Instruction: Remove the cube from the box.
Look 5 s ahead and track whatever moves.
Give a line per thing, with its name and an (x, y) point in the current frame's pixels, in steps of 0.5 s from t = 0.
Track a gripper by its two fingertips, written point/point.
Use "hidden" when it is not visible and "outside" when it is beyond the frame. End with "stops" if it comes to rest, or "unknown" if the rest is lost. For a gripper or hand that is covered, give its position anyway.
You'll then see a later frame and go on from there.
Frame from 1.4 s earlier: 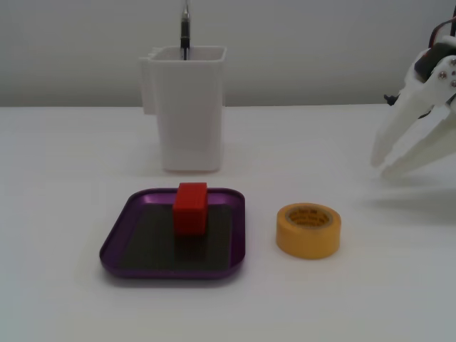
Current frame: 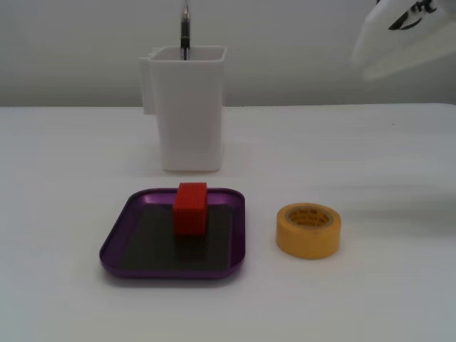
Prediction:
red block: (190, 209) (190, 209) (190, 209) (190, 206) (198, 165) (243, 47) (273, 105) (304, 163) (311, 188) stops
white robot gripper: (355, 66)/(365, 78) (288, 115)/(315, 127) (221, 165)/(265, 177) (168, 204)/(221, 215) (176, 168)/(216, 177) (217, 50)/(258, 66) (249, 106)/(290, 117) (281, 163)/(321, 169) (289, 184)/(330, 193) (281, 133)/(322, 155) (298, 113)/(335, 142)

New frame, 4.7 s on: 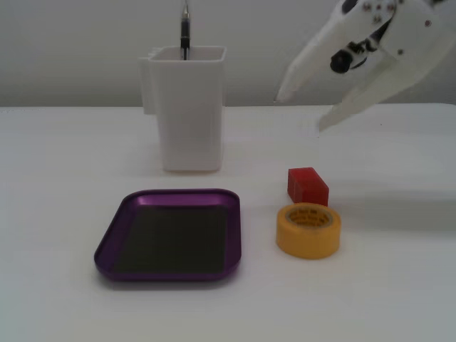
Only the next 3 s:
white robot gripper: (279, 100)/(318, 129) (311, 121)/(346, 150) (343, 143)/(374, 172) (365, 159)/(376, 173) (369, 162)/(376, 173) stops

